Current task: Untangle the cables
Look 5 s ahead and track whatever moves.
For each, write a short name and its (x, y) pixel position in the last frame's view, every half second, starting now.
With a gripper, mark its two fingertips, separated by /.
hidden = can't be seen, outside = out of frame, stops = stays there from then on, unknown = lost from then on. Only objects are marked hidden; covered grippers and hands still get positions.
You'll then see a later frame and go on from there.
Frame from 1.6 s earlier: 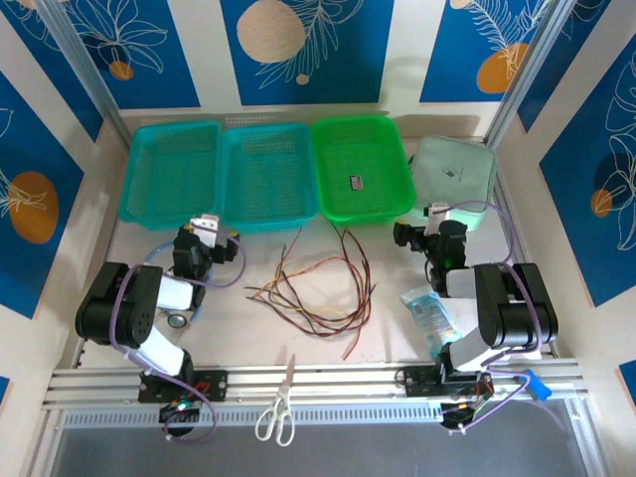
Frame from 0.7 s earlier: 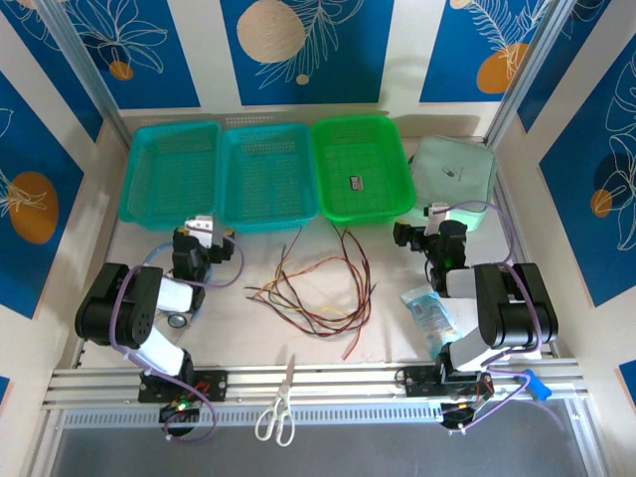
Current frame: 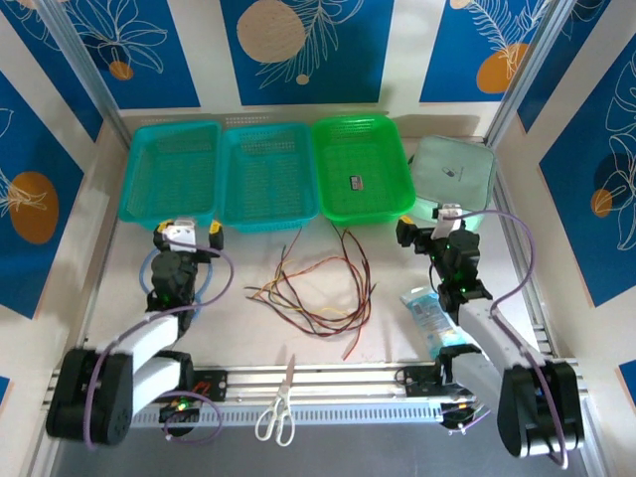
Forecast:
thin black cable: (333, 298) (333, 298) (333, 298) (333, 298) (335, 295) (337, 289) (338, 271) (348, 243) (353, 224) (357, 215) (362, 206)
yellow cable: (303, 301) (303, 301) (303, 301) (303, 301) (307, 299) (315, 297) (323, 288) (343, 270) (363, 248) (366, 240) (369, 232)
yellow cable: (320, 280) (320, 280) (320, 280) (320, 280) (321, 280) (322, 280) (328, 277) (332, 272) stops
thin red cable: (330, 285) (330, 285) (330, 285) (330, 285) (331, 285) (332, 285) (339, 281) (344, 273) stops
red and black cable pair: (318, 297) (318, 297) (318, 297) (318, 297) (315, 296) (311, 294) (305, 291) (302, 288) (297, 290) stops
red and black cable pair: (314, 300) (314, 300) (314, 300) (314, 300) (317, 298) (321, 294) (325, 288) stops
red and black cable pair: (336, 290) (336, 290) (336, 290) (336, 290) (340, 289) (346, 286) (364, 276) (368, 258) (373, 243) stops
robot's left gripper: (173, 222)/(211, 222) (179, 224)/(215, 218) (228, 256)/(261, 255) (243, 263)/(275, 262) (246, 264)/(278, 263) (260, 246)/(291, 246) (269, 238)/(298, 237) (274, 235)/(303, 235) (277, 234)/(305, 234) (288, 215)/(315, 215) (300, 206)/(326, 205)
robot's right gripper: (406, 217)/(442, 216) (383, 255)/(413, 263) (378, 286)/(392, 292) (371, 290)/(379, 294) (372, 289)/(372, 289) (381, 260)/(381, 260) (383, 214)/(383, 214) (385, 185)/(385, 185) (397, 153)/(397, 153) (404, 124)/(404, 124) (395, 109)/(395, 109)

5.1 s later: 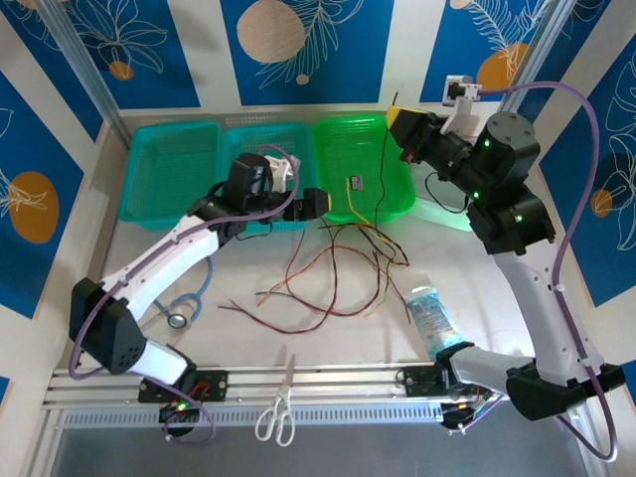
thin black cable: (363, 204) (364, 205) (366, 207) (368, 211) (368, 224) (338, 224) (333, 204) (309, 233) (314, 223) (319, 204) (320, 208)
yellow cable: (370, 231) (369, 232) (368, 233) (364, 234) (343, 234) (318, 224) (275, 211) (268, 204) (277, 189) (287, 180) (292, 184)
red and black cable pair: (368, 243) (368, 243) (368, 243) (368, 244) (368, 246) (358, 248) (348, 219) (335, 261) (334, 284) stops
robot's left gripper: (304, 205)/(329, 204) (335, 205)/(355, 201) (354, 201)/(354, 200) (356, 192)/(357, 192) (355, 192)/(355, 192) (330, 187)/(330, 188) (287, 170)/(288, 171) (273, 174)/(273, 174) (277, 142)/(278, 142) (286, 141)/(287, 142) (293, 152)/(294, 152)
robot's right gripper: (393, 110)/(393, 110) (392, 112)/(392, 112) (403, 120)/(403, 120) (400, 165)/(400, 165) (387, 164)/(388, 165) (361, 178)/(361, 179) (393, 137)/(393, 137) (390, 178)/(408, 191) (368, 199)/(388, 203) (328, 205)/(344, 179) (317, 217)/(323, 187)

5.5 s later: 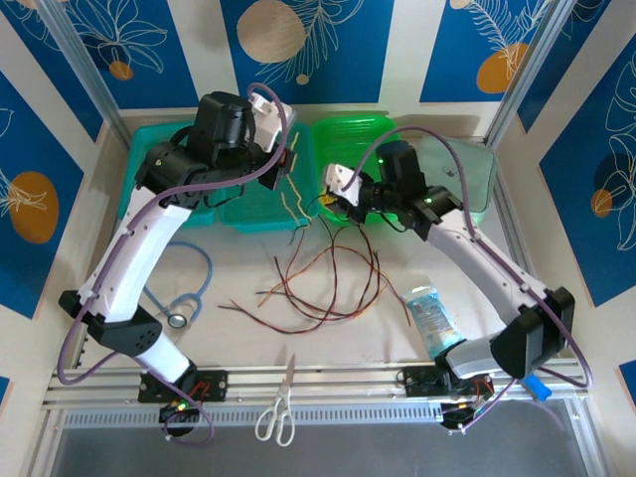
thin black cable: (323, 209) (343, 164) (329, 115) (345, 101) (363, 134) (360, 164) stops
yellow cable: (295, 189) (324, 195) (324, 201) (302, 190) (281, 174) (268, 172) (268, 198) (266, 211) stops
robot's left gripper: (290, 156)/(291, 156) (293, 175)/(294, 175) (301, 184)/(301, 184) (266, 165)/(267, 165) (255, 152)/(255, 152) (247, 152)/(248, 152) (243, 171)/(260, 175) (241, 159)/(266, 164) (251, 165)/(278, 171) (258, 239)/(282, 241) (266, 252)/(287, 253)
robot's right gripper: (323, 198)/(324, 197) (363, 131)/(363, 131) (345, 95)/(345, 94) (387, 51)/(387, 51) (379, 118)/(379, 118) (373, 163)/(373, 163) (367, 166)/(368, 166) (366, 153)/(384, 158) (375, 171)/(395, 175) (384, 275)/(396, 279) (391, 292)/(396, 294)

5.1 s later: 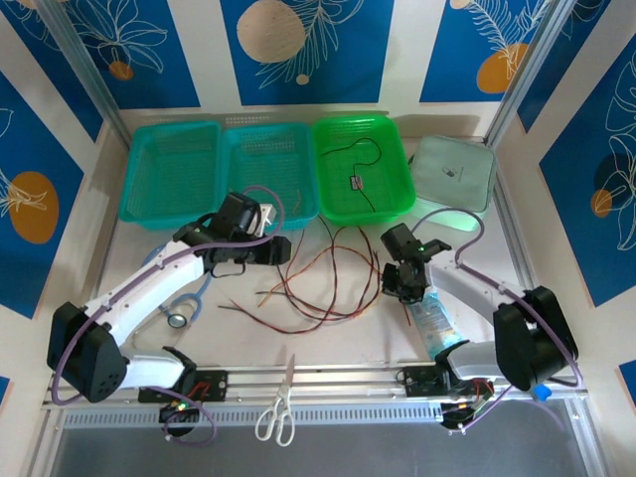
yellow cable: (333, 270) (333, 270) (333, 270) (332, 270) (329, 268) (326, 266) (324, 263) (325, 261) (328, 259) (332, 256) (342, 240)
thin red cable: (344, 271) (344, 271) (343, 271) (341, 272) (331, 271) (323, 269) (321, 266) (322, 264) (325, 261) (328, 258) (337, 242)
red and black cable pair: (334, 284) (334, 284) (334, 284) (333, 284) (322, 286) (314, 287) stops
robot's left gripper: (267, 251)/(288, 253) (272, 242)/(293, 243) (273, 241)/(294, 243) (278, 217)/(299, 220) (291, 221)/(310, 226) (326, 235)/(339, 240) (338, 253)/(348, 257) (343, 260)/(345, 261) (350, 252)/(350, 252) (355, 243)/(356, 243) (354, 241)/(354, 241)
robot's right gripper: (392, 291)/(398, 293) (391, 291)/(399, 292) (391, 290)/(400, 291) (392, 294)/(393, 294) (379, 275)/(379, 275) (355, 251)/(355, 251) (351, 240)/(351, 240) (349, 236)/(350, 236) (365, 221)/(371, 229) (369, 238)/(375, 246) (357, 236)/(360, 241)

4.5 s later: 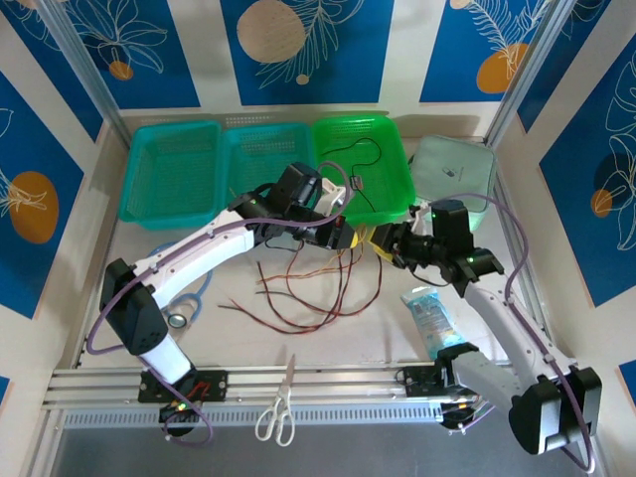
yellow cable: (332, 256) (342, 240) (352, 223) (362, 207) (372, 191) (390, 175) (404, 168) (414, 168) (429, 165) (440, 167) (450, 170)
thin red cable: (328, 258) (337, 242) (346, 227) (356, 211) (349, 182) (335, 162) (313, 155) (290, 153) (255, 147) (228, 143) (202, 139)
robot's left gripper: (355, 243)/(356, 243) (354, 241)/(354, 241) (343, 220)/(344, 220) (324, 184)/(324, 184) (290, 169)/(290, 169) (256, 162)/(257, 162) (224, 158)/(224, 157) (182, 154)/(182, 154) (150, 150)/(150, 149) (123, 139)/(123, 139) (107, 130)/(107, 130)
robot's right gripper: (368, 238)/(375, 246) (357, 236)/(360, 240) (361, 225)/(361, 225) (370, 198)/(370, 199) (388, 183)/(388, 183) (426, 168)/(426, 168) (454, 161)/(454, 161) (474, 161)/(474, 161) (492, 166)/(492, 166) (501, 177)/(501, 178) (513, 186)/(513, 186)

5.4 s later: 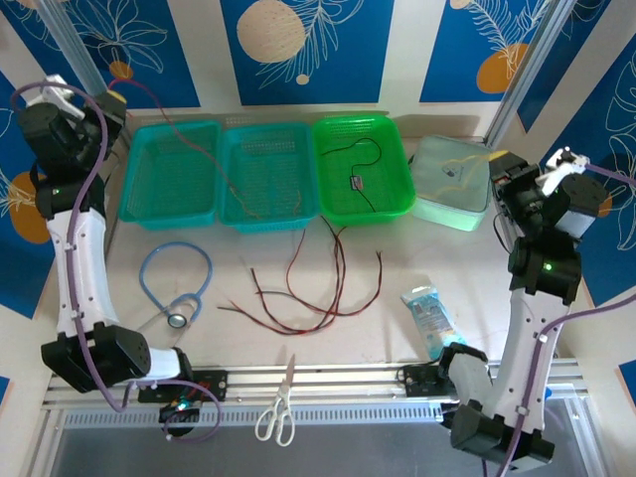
yellow cable: (457, 173) (412, 163) (394, 158) (365, 156) (331, 148) (292, 133) (261, 122) (270, 161) (275, 189) stops
thin red cable: (182, 136) (143, 106) (150, 136) (175, 168) (185, 171) stops
robot's left gripper: (116, 98)/(116, 98) (82, 55)/(83, 55) (124, 117)/(124, 117) (164, 164)/(164, 163) (185, 185)/(185, 185) (179, 196)/(191, 185) (157, 179)/(176, 166) (161, 170)/(182, 157) (172, 193)/(195, 180) (179, 188)/(203, 176) (208, 184)/(233, 175)
robot's right gripper: (496, 155)/(497, 156) (437, 123)/(437, 123) (417, 124)/(417, 124) (389, 112)/(389, 112) (347, 112)/(347, 112) (299, 85)/(299, 85) (269, 71)/(269, 72) (278, 128)/(279, 128) (275, 178)/(275, 178) (262, 185)/(272, 188) (295, 167)/(309, 168)

